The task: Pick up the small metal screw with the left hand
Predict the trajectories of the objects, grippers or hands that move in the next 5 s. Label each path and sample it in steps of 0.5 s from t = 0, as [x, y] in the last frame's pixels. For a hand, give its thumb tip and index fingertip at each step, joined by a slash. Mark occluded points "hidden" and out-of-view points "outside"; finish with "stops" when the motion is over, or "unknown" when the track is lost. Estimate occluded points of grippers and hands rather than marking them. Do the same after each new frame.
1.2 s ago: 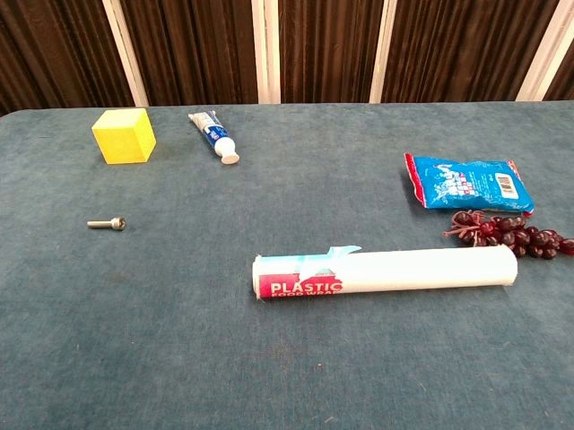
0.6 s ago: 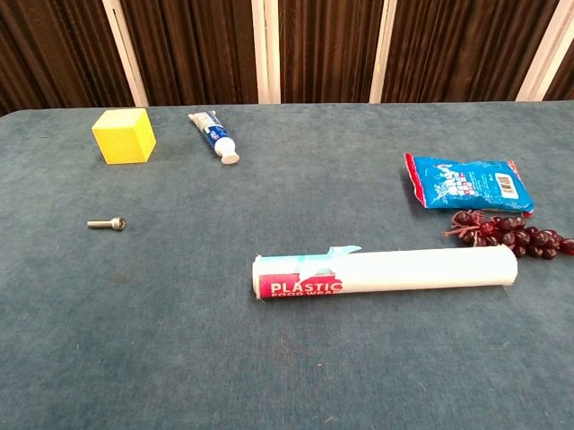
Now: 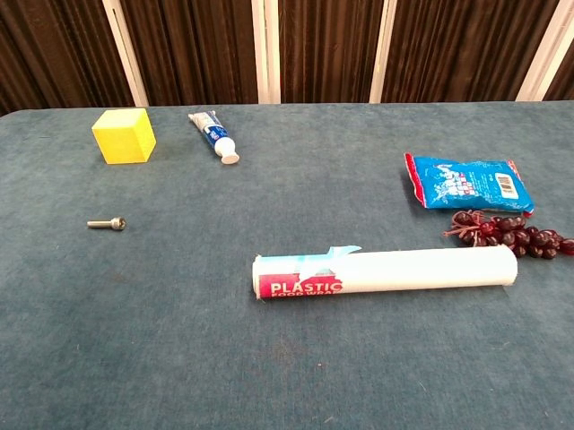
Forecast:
left robot hand: outside outside [13, 206]/[42, 166] [46, 216]/[68, 182] [67, 220]/[84, 192] [77, 225]/[92, 201] [84, 233]/[98, 211] [91, 236]/[101, 216] [93, 235]/[99, 221] [92, 234]/[97, 221] [90, 235]/[95, 222]

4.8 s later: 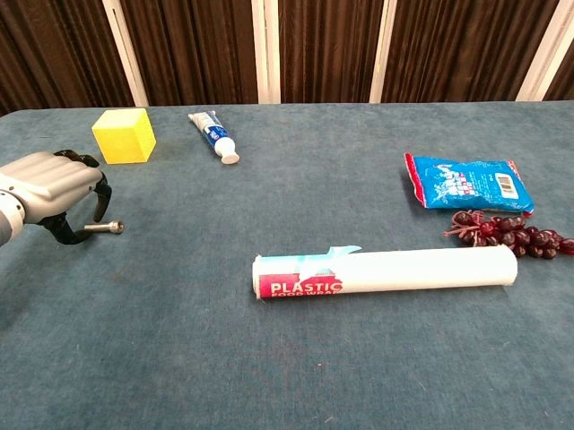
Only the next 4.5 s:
small metal screw: [106, 228] [105, 228] [105, 221] [88, 188] [74, 200] [75, 212] [77, 218] stops
left robot hand: [90, 234]/[96, 220] [91, 236]/[93, 225] [88, 220]/[91, 212] [73, 184]/[79, 175] [60, 193]/[65, 185] [62, 206]/[67, 198] [66, 214]/[77, 201] [63, 214]/[106, 173] [27, 46]/[40, 2] outside

